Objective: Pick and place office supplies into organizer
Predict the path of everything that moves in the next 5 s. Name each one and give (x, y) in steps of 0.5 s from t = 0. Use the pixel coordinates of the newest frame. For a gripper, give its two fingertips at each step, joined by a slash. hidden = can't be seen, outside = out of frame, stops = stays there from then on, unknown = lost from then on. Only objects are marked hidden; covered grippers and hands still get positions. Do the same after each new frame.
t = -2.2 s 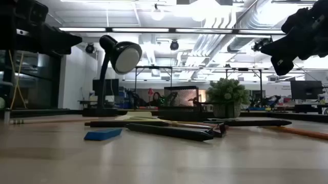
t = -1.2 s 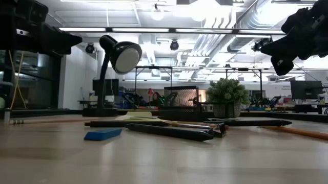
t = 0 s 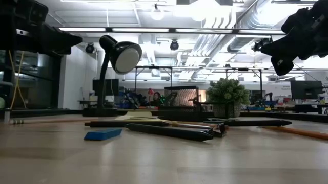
robot's left gripper: (81, 40)/(81, 40) (81, 40)/(81, 40) (81, 40)/(81, 40) (81, 40)/(81, 40) (82, 40)/(82, 40) (81, 40)/(81, 40) (82, 19)/(82, 19) outside outside (119, 1)/(119, 1) (119, 19)/(119, 19)
robot's right gripper: (261, 51)/(261, 51) (261, 51)/(261, 51) (261, 51)/(261, 51) (261, 51)/(261, 51) (259, 49)/(259, 49) (255, 39)/(255, 39) (253, 17)/(253, 17) outside outside (224, 18)/(223, 20) (248, 43)/(241, 51)

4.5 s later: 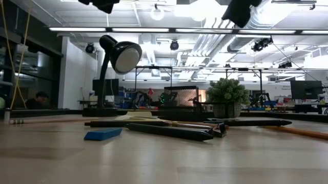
black pen: (248, 123) (248, 123) (248, 123) (248, 123) (248, 123) (240, 112) (232, 101) (223, 90) (210, 79) (198, 69) (191, 69)
robot's left gripper: (119, 1)/(119, 1) (119, 19)/(119, 19) (119, 18)/(119, 18) (114, 24)/(114, 24) (114, 24)/(114, 24) (115, 23)/(115, 23) (116, 22)/(116, 22) stops
robot's right gripper: (224, 18)/(223, 20) (248, 43)/(241, 51) (258, 88)/(250, 93) (253, 111)/(249, 113) (253, 120)/(250, 120) (260, 127)/(257, 127) (265, 127)/(264, 127) (218, 89)/(218, 89) (205, 71)/(206, 72) (209, 53)/(210, 54) (202, 72)/(203, 72)

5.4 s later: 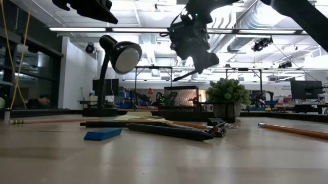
black pen: (188, 75) (187, 75) (186, 76) (184, 76) (180, 72) (179, 73) (180, 79) (179, 79) (182, 83) (185, 91) (182, 94)
robot's right gripper: (202, 71)/(203, 72) (200, 69)/(201, 70) (199, 75)/(200, 76) (195, 69)/(197, 70) (190, 60)/(192, 61) (185, 62)/(187, 63) (187, 66)/(189, 67) (185, 63)/(187, 64) (186, 64)/(188, 65) (197, 73)/(200, 75) (190, 68)/(194, 70)

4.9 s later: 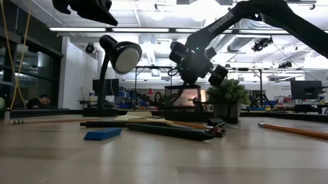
black pen: (180, 93) (187, 96) stops
robot's left gripper: (117, 24)/(117, 24) (117, 24)/(117, 24) (116, 25)/(116, 25) (95, 47)/(95, 47) (100, 54)/(100, 54) (101, 98)/(101, 98) (122, 102)/(118, 101) (98, 110)/(90, 111) (106, 114)/(101, 115) (104, 113)/(100, 115) (103, 115)/(99, 117)
robot's right gripper: (192, 69)/(195, 71) (189, 67)/(195, 70) (201, 40)/(205, 44) (234, 48)/(236, 51) (230, 63)/(232, 67) (231, 83)/(232, 86) (224, 79)/(223, 82) (209, 69)/(209, 73) (205, 67)/(206, 71) stops

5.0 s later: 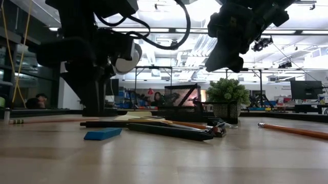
black pen: (124, 124) (124, 124) (124, 124) (123, 124) (127, 116) (139, 94) (154, 68) (159, 58) (169, 65) (176, 69) (174, 78)
robot's left gripper: (103, 115)/(99, 117) (103, 123)/(99, 125) (99, 129)/(97, 131) (98, 130)/(97, 130) (104, 119)/(104, 119) (119, 83)/(119, 83) (141, 63)/(141, 63) (142, 52)/(142, 52) (155, 56)/(155, 56) (168, 56)/(168, 56) (163, 65)/(163, 65)
robot's right gripper: (205, 67)/(206, 71) (205, 67)/(206, 71) (205, 67)/(206, 71) (205, 67)/(205, 71) (205, 62)/(206, 66) (216, 21)/(216, 27) (221, 8)/(220, 15) stops

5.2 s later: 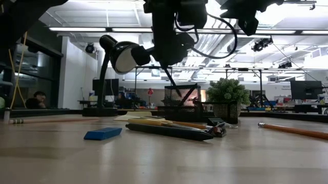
black pen: (172, 81) (177, 90) (181, 98) stops
robot's left gripper: (163, 67)/(163, 67) (164, 71)/(162, 71) (167, 70)/(159, 72) (164, 46)/(158, 51) (165, 19)/(162, 22) (151, 21)/(146, 23) (119, 28)/(110, 32) (125, 27)/(101, 30) (152, 53)/(134, 54) (146, 82)/(130, 82) (147, 112)/(128, 114)
robot's right gripper: (219, 9)/(219, 15) (219, 9)/(219, 15) (219, 9)/(219, 15) (220, 10)/(219, 16) (224, 14)/(223, 20) (219, 13)/(218, 21) (205, 31)/(206, 40) outside/(204, 9) outside/(245, 7) (260, 19)/(257, 26) (235, 33)/(235, 38)

